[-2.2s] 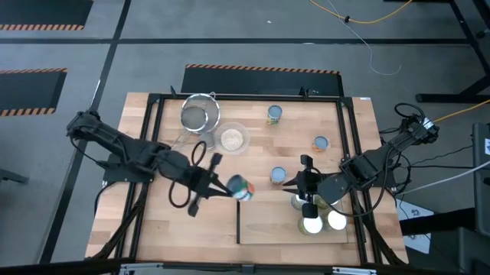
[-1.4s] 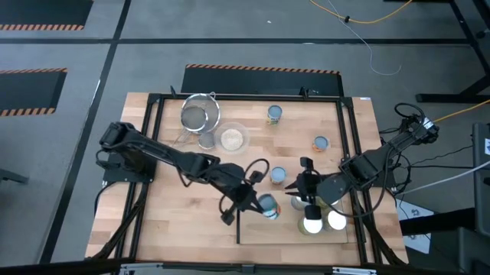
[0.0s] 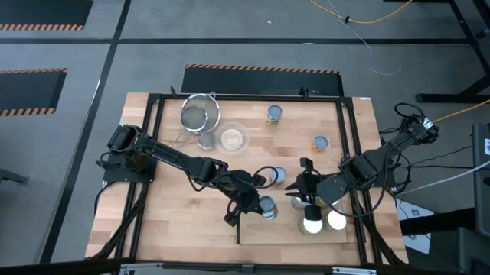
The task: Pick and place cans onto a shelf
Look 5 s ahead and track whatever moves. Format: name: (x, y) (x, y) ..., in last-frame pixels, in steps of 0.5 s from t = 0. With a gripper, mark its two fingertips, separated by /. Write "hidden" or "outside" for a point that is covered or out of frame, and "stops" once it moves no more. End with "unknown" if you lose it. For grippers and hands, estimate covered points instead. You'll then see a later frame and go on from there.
robot's right gripper: (286, 194)/(286, 190) (286, 198)/(285, 187) (282, 207)/(279, 196) (276, 210)/(271, 199) (272, 212)/(267, 201) (272, 216)/(268, 207) (272, 214)/(269, 209) (272, 215)/(272, 213) (272, 215)/(272, 214) (273, 215)/(273, 215) (276, 216)/(276, 216)

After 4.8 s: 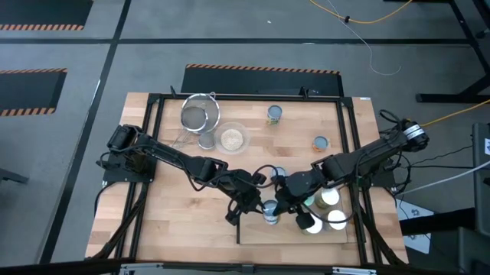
green-labeled can with blue lid: (271, 212) (277, 214) (281, 216) (277, 222) (278, 225) stops
robot's left gripper: (264, 210)/(262, 213) (262, 203)/(260, 207) (229, 193)/(227, 197) (223, 202)/(222, 206) (224, 202)/(222, 206) (224, 202)/(222, 206) (223, 202)/(222, 206) (224, 202)/(222, 206) (224, 202)/(222, 206) (224, 202)/(222, 206) (226, 198)/(224, 202)
robot's right gripper: (275, 216)/(274, 215) (282, 218)/(281, 218) (288, 223)/(287, 223) (281, 229)/(281, 229) (282, 232)/(281, 232) (283, 233)/(282, 232) (284, 233)/(283, 231) (286, 231)/(285, 230) (287, 233)/(284, 228) (287, 233)/(284, 228) (283, 233)/(280, 227)

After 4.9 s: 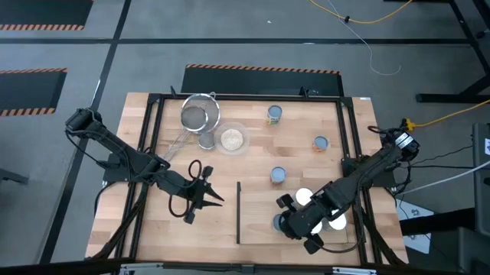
can with blue lid: (278, 176) (278, 176) hidden hidden (278, 176) (278, 176) (278, 176) (278, 176) (274, 176) (272, 191) (272, 199)
robot's left gripper: (224, 201)/(223, 205) (234, 177)/(233, 181) (234, 163)/(233, 167) (229, 167)/(228, 170) stops
robot's right gripper: (286, 234)/(282, 228) (270, 214)/(267, 208) (265, 188)/(265, 183) (271, 177)/(272, 172) (274, 168)/(275, 164) (281, 171)/(282, 166) (280, 171)/(280, 166) (279, 169)/(279, 169) (275, 169)/(275, 169) (268, 180)/(268, 180) (273, 192)/(273, 192)

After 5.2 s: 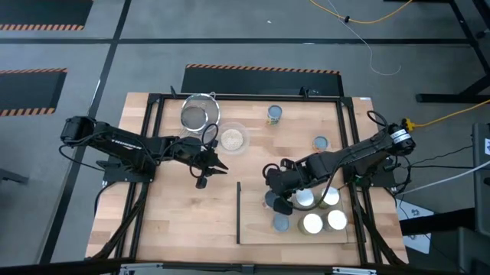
robot's right gripper: (273, 191)/(273, 190) (280, 191)/(280, 191) (280, 193)/(280, 192) (280, 193)/(280, 192) (280, 195)/(281, 190) (282, 193)/(283, 187) (304, 163)/(306, 158) (313, 148)/(317, 145) (311, 141)/(315, 139) (312, 143)/(316, 141) (313, 145)/(317, 143)

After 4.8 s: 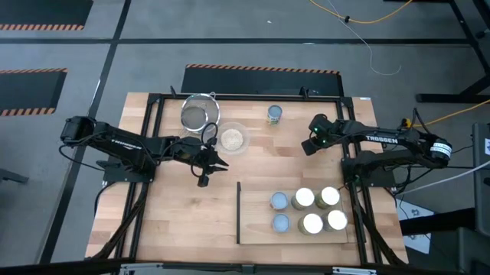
orange-labeled can with blue lid: hidden hidden (292, 144) (274, 151) (264, 160) (261, 165) (261, 167) stops
robot's right gripper: (312, 144)/(316, 142) (312, 143)/(314, 143) (290, 146)/(291, 146) (275, 156)/(275, 155) (263, 167)/(263, 166) (263, 172)/(263, 172) (263, 173)/(263, 171) (263, 173)/(262, 170) (255, 167)/(255, 163) (254, 173)/(254, 166) (261, 159)/(263, 152)

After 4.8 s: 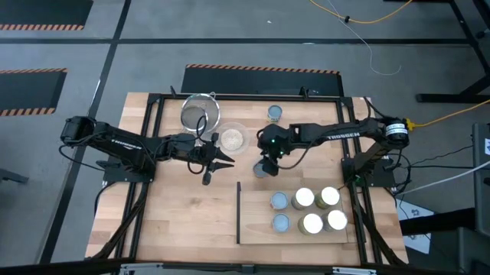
orange-labeled can with blue lid: (260, 170) (260, 170) (261, 170) (262, 173) (258, 180) (258, 195) (258, 212) (255, 221) stops
robot's right gripper: (259, 163)/(261, 156) (262, 163)/(264, 156) (262, 165)/(264, 159) (262, 166)/(262, 165) (259, 170)/(259, 170) (259, 188)/(259, 188) (260, 202)/(260, 202) (256, 213)/(256, 213) stops

